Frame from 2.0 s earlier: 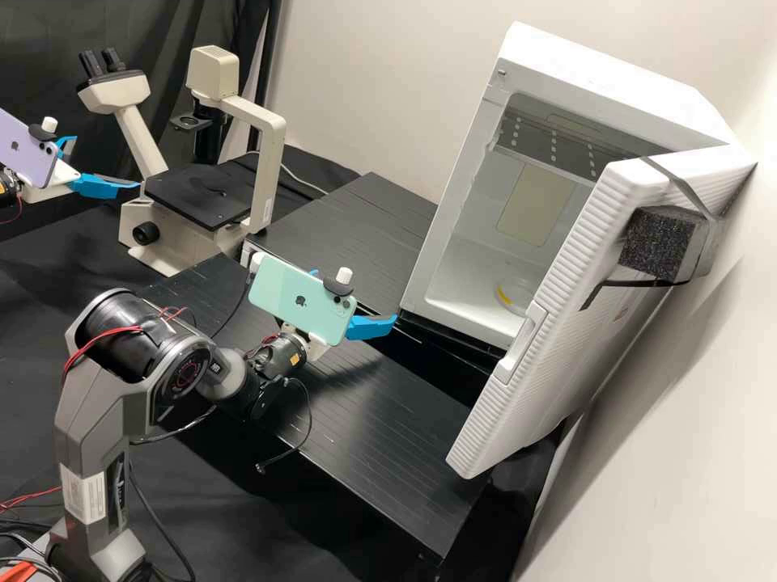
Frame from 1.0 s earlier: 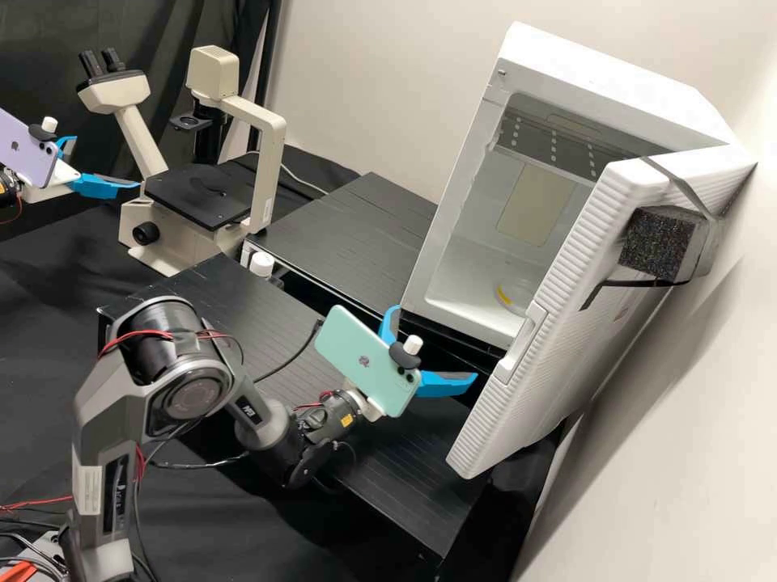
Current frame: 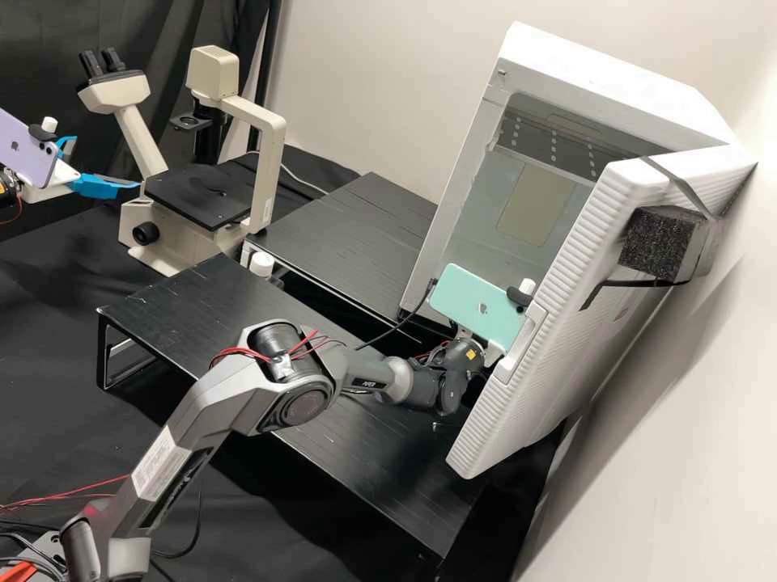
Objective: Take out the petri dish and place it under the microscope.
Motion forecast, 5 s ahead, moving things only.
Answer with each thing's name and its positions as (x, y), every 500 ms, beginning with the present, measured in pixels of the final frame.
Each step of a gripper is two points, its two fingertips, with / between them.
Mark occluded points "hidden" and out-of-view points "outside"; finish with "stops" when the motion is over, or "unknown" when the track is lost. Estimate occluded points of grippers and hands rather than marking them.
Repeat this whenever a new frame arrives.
robot's right gripper: (559, 335)/(479, 284) (563, 325)/(482, 282) (574, 336)/(498, 285) (572, 326)/(495, 276) (563, 325)/(488, 276) (560, 323)/(487, 274) (553, 312)/(502, 278) (553, 313)/(502, 279) (553, 313)/(503, 278) (549, 316)/(499, 282) (559, 317)/(505, 280)

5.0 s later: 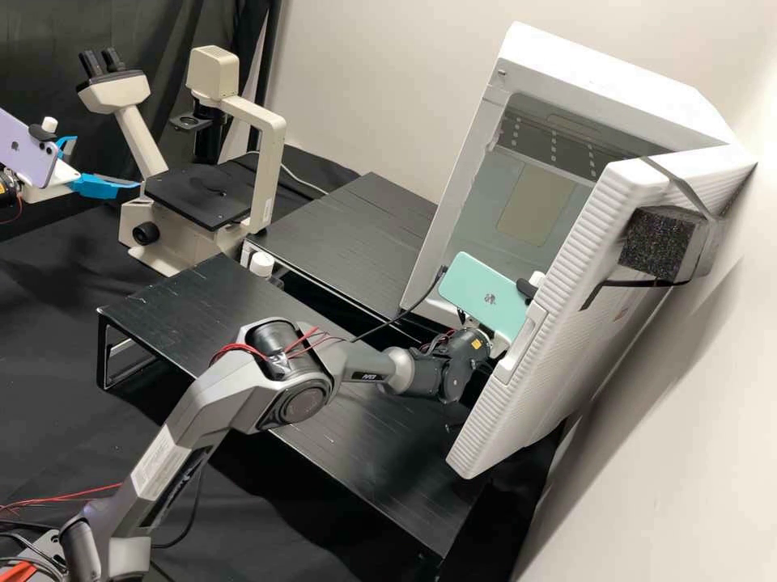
clear petri dish with yellow tape: hidden (435, 307) (374, 273) (288, 226) (253, 202) hidden hidden hidden hidden hidden hidden
robot's right gripper: (559, 317)/(505, 280) (504, 329)/(449, 289) (418, 293)/(356, 259) (324, 234)/(257, 213) (289, 207)/(224, 191) (268, 202)/(207, 191) (253, 188)/(193, 182) (249, 187)/(190, 180) (234, 183)/(176, 175) (234, 187)/(178, 176) (246, 192)/(165, 177)

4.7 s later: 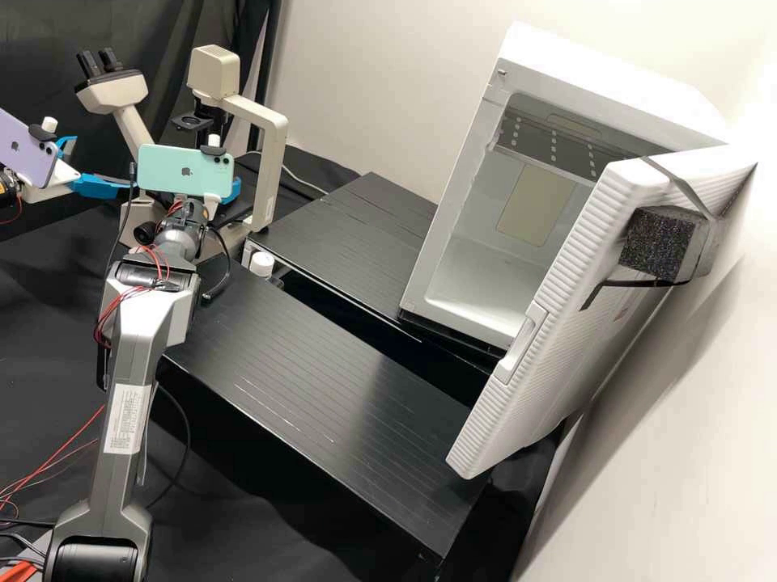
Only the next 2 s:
robot's right gripper: (246, 190)/(165, 175) (246, 193)/(165, 178) (247, 190)/(164, 177) (247, 167)/(152, 154) (254, 207)/(150, 194)

